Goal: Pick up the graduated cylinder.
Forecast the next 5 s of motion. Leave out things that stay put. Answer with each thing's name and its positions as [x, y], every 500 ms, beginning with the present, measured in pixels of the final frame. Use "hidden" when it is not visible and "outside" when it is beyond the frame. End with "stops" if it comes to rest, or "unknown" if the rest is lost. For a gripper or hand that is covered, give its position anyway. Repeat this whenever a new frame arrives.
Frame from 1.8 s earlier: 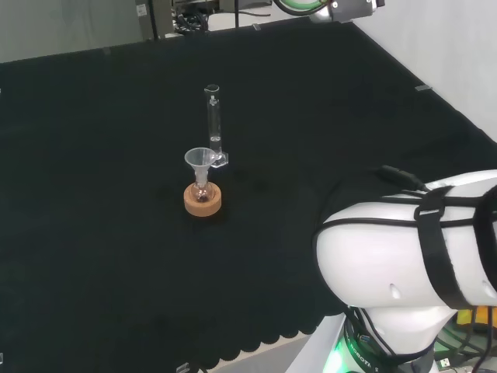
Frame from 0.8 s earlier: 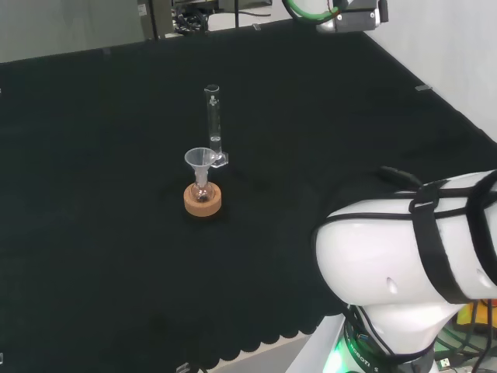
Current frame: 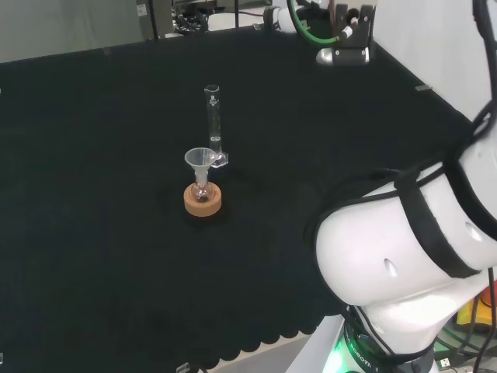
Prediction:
robot's hand: [277, 2] [268, 36] [264, 44] [250, 72] [244, 91] [240, 105] [240, 112] [229, 110] [221, 112] [210, 112] [207, 116]

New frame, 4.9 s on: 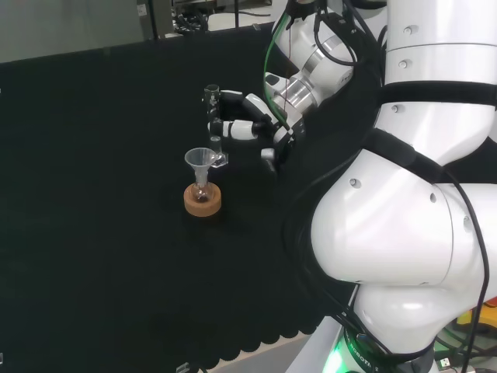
robot's hand: [207, 116] [207, 112] [209, 117] [207, 122] [206, 123] [205, 120] [206, 122] [207, 125] [207, 127] [208, 128] [212, 127]

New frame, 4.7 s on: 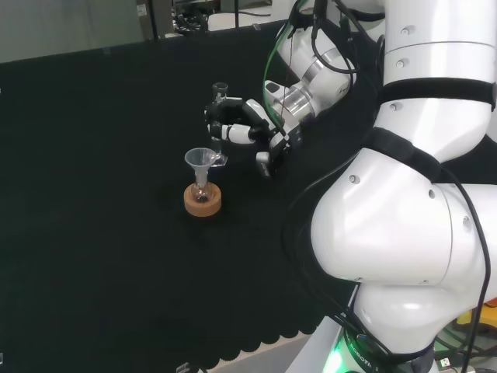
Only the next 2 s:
glass graduated cylinder: [218, 125] [221, 122] [226, 115] [231, 109] [234, 105]
robot's hand: [210, 128] [212, 124] [216, 116] [223, 113] [232, 106]

